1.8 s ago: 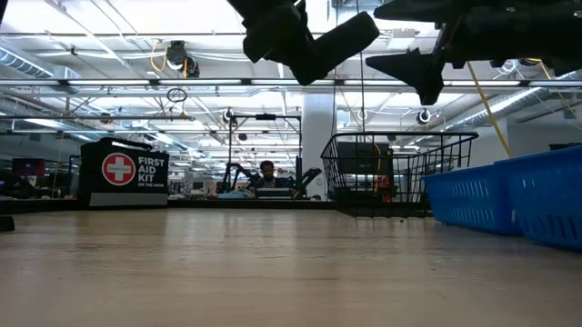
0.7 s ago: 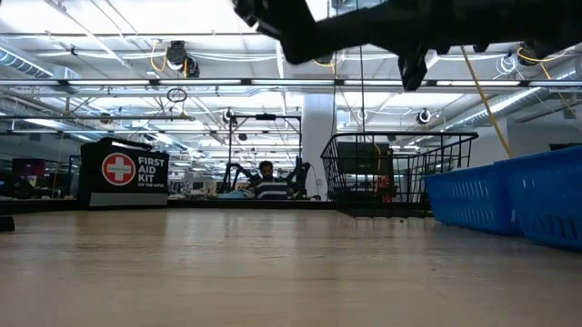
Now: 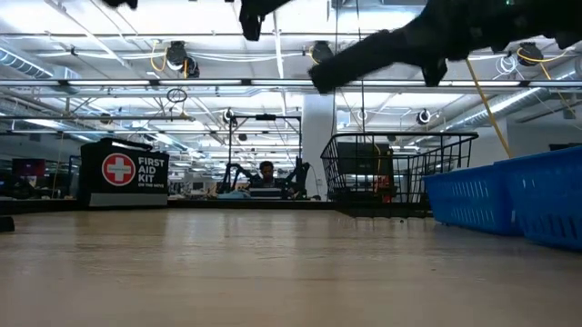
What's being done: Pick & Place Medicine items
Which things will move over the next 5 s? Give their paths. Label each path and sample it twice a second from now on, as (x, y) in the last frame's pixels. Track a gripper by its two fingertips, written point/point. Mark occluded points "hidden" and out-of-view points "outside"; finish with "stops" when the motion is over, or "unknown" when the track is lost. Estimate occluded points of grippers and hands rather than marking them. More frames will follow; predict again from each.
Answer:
black rolled fabric wrap: (356, 60) (351, 2) (340, 1) hidden hidden hidden hidden (344, 5) (339, 27) (336, 40) (336, 39)
robot's left gripper: outside outside outside outside outside outside outside outside (315, 25)/(316, 20) (314, 32)/(314, 28) (311, 33)/(311, 18)
robot's right gripper: (370, 56)/(370, 59) outside outside outside outside outside outside outside/(377, 8) outside/(353, 11) (330, 51)/(325, 66) (336, 51)/(333, 56)

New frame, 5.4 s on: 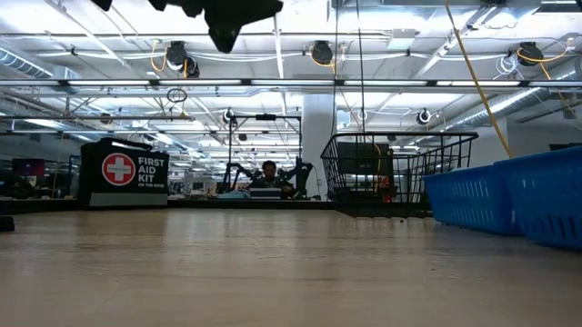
folded patterned hospital gown: hidden hidden hidden hidden hidden hidden hidden hidden (77, 196) (103, 194) (120, 193)
robot's left gripper: (282, 5)/outside (282, 15)/outside (284, 16)/outside (284, 17)/outside (286, 10)/outside (202, 74)/(196, 40) outside outside outside/(20, 191) (146, 187)/(163, 177) (208, 135)/(217, 122)

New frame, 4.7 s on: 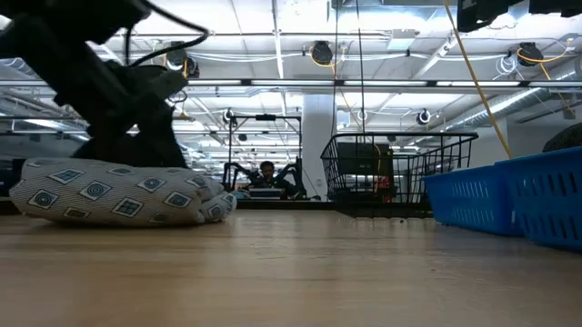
folded patterned hospital gown: (121, 193) (119, 193) (119, 193) (119, 193) (118, 193) (116, 193) (115, 193) (115, 193) (116, 193) (121, 193) (137, 174)
robot's left gripper: (171, 179)/(187, 171) (232, 57)/(238, 32) (199, 32)/(193, 28) (141, 112)/(136, 125) (169, 131)/(178, 139) (121, 180)/(93, 221) (107, 164)/(80, 208) (114, 172)/(88, 220) (127, 208)/(104, 249) (129, 234)/(128, 237) (161, 170)/(161, 171)

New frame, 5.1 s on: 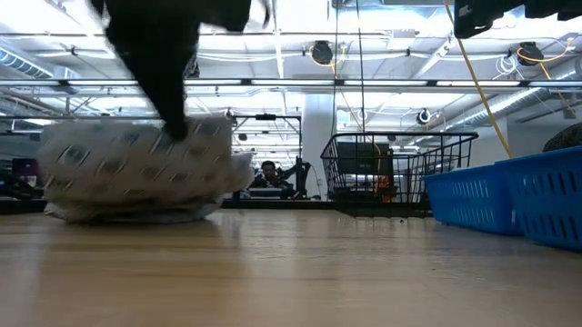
folded patterned hospital gown: (141, 169) (147, 154) (145, 154) (132, 148) (117, 138) (121, 124) (135, 108) (263, 67) (359, 52) (378, 90) (383, 134)
robot's left gripper: (171, 145)/(171, 145) (171, 106)/(171, 106) (170, 105)/(170, 105) (179, 96)/(179, 96) (183, 86)/(183, 86) (204, 42)/(203, 40) outside outside outside outside outside
robot's right gripper: outside (398, 52)/(386, 57) (285, 159)/(278, 128) (210, 168)/(210, 135) (195, 188)/(191, 160) (187, 166)/(187, 164) (194, 130)/(193, 128) (282, 25)/(281, 25) outside (389, 62)/(390, 62) (397, 120)/(397, 119)

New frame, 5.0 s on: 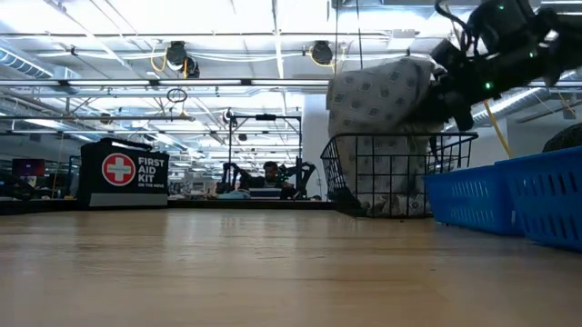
folded patterned hospital gown: (383, 134) (387, 145) (379, 136) (384, 151) (384, 152) (385, 151) (388, 154) (392, 157) (391, 164) (392, 173) (393, 176)
robot's right gripper: (397, 120)/(397, 119) (402, 134)/(402, 130) (400, 120)/(405, 111) (407, 140)/(413, 136) (414, 138)/(427, 137) (410, 94)/(423, 98) (400, 65)/(408, 70) (400, 102)/(399, 102) (391, 142)/(391, 142) (382, 154)/(382, 154) (390, 161)/(390, 161)

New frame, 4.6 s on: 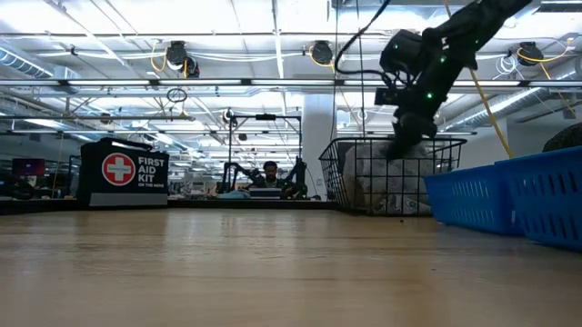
robot's left gripper: outside outside outside outside (134, 5)/(132, 2) (125, 53)/(124, 50) (132, 52)/(131, 50) (132, 76)/(130, 73) (126, 84)/(123, 81) (126, 89)/(123, 87) (126, 89)/(123, 86)
robot's right gripper: (387, 163)/(387, 163) (388, 151)/(388, 150) (402, 78)/(402, 78) (453, 70)/(453, 70) (449, 66)/(449, 66) (435, 83)/(435, 83) (454, 55)/(454, 55) (493, 20)/(493, 20) (542, 26)/(542, 26) (516, 49)/(515, 49) (511, 56)/(510, 56)

